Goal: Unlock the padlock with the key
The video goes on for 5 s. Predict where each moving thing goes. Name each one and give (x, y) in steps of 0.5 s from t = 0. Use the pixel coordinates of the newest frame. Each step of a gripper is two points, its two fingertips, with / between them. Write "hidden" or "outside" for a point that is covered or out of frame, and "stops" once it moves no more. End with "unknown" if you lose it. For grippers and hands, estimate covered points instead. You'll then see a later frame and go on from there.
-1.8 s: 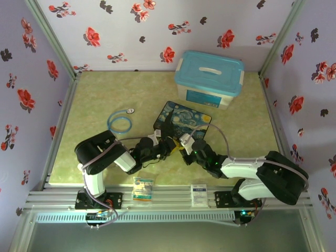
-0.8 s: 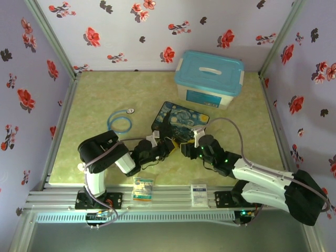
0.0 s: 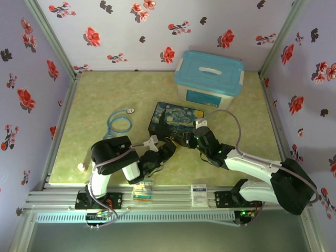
Starry Night tin box: (176, 123) (181, 123) (184, 124) (183, 123) (180, 122) (176, 123) (173, 126) (171, 128) (170, 128) stops
brass padlock: (174, 143) (178, 142) (183, 144) (185, 143) (183, 143) (179, 144) (177, 146) (175, 148) stops
small key: (178, 148) (182, 148) (187, 149) (189, 149) (187, 148) (183, 149) (181, 151) (179, 153) (177, 155) stops
robot's left gripper: (173, 147)/(176, 143) (175, 145)/(181, 141) (177, 145)/(186, 142) (180, 143)/(189, 141) (184, 140)/(188, 139) (177, 145)/(181, 144) (172, 149)/(177, 149) (165, 154)/(171, 155) (172, 151)/(183, 151) (172, 148)/(174, 148) (167, 147)/(175, 147)
robot's right gripper: (187, 134)/(193, 133) (192, 132)/(199, 131) (202, 129)/(209, 130) (205, 127)/(211, 129) (204, 126)/(209, 128) (199, 127)/(204, 129) (198, 127)/(203, 129) (200, 134)/(206, 135) stops

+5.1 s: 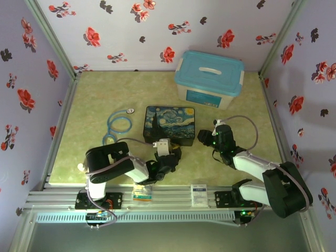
Starry Night tin box: (169, 125) (169, 123) (165, 121) (167, 119) (167, 119) (164, 120) (160, 122) (160, 122) (161, 122) stops
brass padlock: (174, 148) (175, 144) (169, 144) (169, 142) (169, 142) (167, 143) (161, 145) (158, 145) (157, 144) (156, 144) (160, 142)
small key: (178, 153) (180, 150) (173, 150) (175, 147) (175, 147) (173, 148) (167, 151) (163, 151) (161, 151) (159, 151) (164, 149)
robot's left gripper: (169, 147)/(178, 147) (170, 143)/(177, 141) (165, 142)/(168, 142) (162, 141)/(164, 141) (161, 141)/(164, 141) (156, 143)/(159, 144) (153, 148)/(153, 148) (142, 135)/(156, 136) (122, 124)/(137, 120) (125, 116)/(139, 114) (130, 114)/(141, 112)
robot's right gripper: (200, 132)/(205, 134) (200, 133)/(205, 134) (200, 133)/(205, 134) (198, 134)/(203, 135) (198, 135)/(203, 137) (197, 136)/(202, 137) (196, 136)/(202, 138) (181, 138)/(190, 135) (151, 151)/(161, 143) (154, 147)/(163, 141) (162, 145)/(165, 143)

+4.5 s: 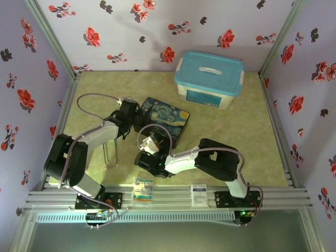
Starry Night tin box: (162, 121) (163, 120) (163, 119) (165, 117) (167, 116) (169, 116) (172, 116) (174, 116) (175, 116) (173, 115) (167, 115)
brass padlock: (156, 144) (160, 142) (163, 140) (166, 139) (168, 138) (169, 137) (171, 138) (173, 138) (178, 136) (187, 132) (203, 134)
small key: (159, 151) (164, 149) (168, 147) (170, 146) (171, 145) (171, 144) (171, 145) (171, 145) (175, 143) (183, 138) (198, 139)
robot's left gripper: (125, 116)/(139, 113) (131, 114)/(142, 112) (133, 114)/(142, 113) (133, 116)/(143, 114) (135, 116)/(145, 114) (139, 117)/(148, 116) (139, 117)/(148, 116) (164, 107)/(173, 109) (165, 112)/(172, 114) (164, 114)/(170, 115) (157, 115)/(164, 117)
robot's right gripper: (154, 147)/(163, 141) (162, 145)/(165, 143) (163, 144)/(163, 143) (159, 141)/(168, 137) (166, 139)/(169, 137) (168, 142)/(172, 140) (170, 138)/(172, 138) (170, 138)/(172, 140) (175, 135)/(177, 137) (186, 126)/(187, 128) (200, 124)/(202, 127)

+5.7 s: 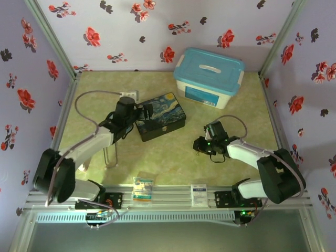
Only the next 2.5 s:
Starry Night tin box: (160, 117) (161, 112) (160, 109) stops
brass padlock: (200, 146) (205, 148) stops
small key: (198, 153) (204, 155) stops
robot's left gripper: (135, 107)/(150, 106) (133, 121)/(149, 117) (130, 107)/(145, 104) (109, 96)/(128, 93) (87, 121)/(106, 117) (89, 121)/(108, 118)
robot's right gripper: (195, 146)/(198, 147) (203, 148)/(207, 149) (202, 148)/(210, 148) (218, 120)/(234, 123) (230, 122)/(247, 125) (230, 118)/(246, 122)

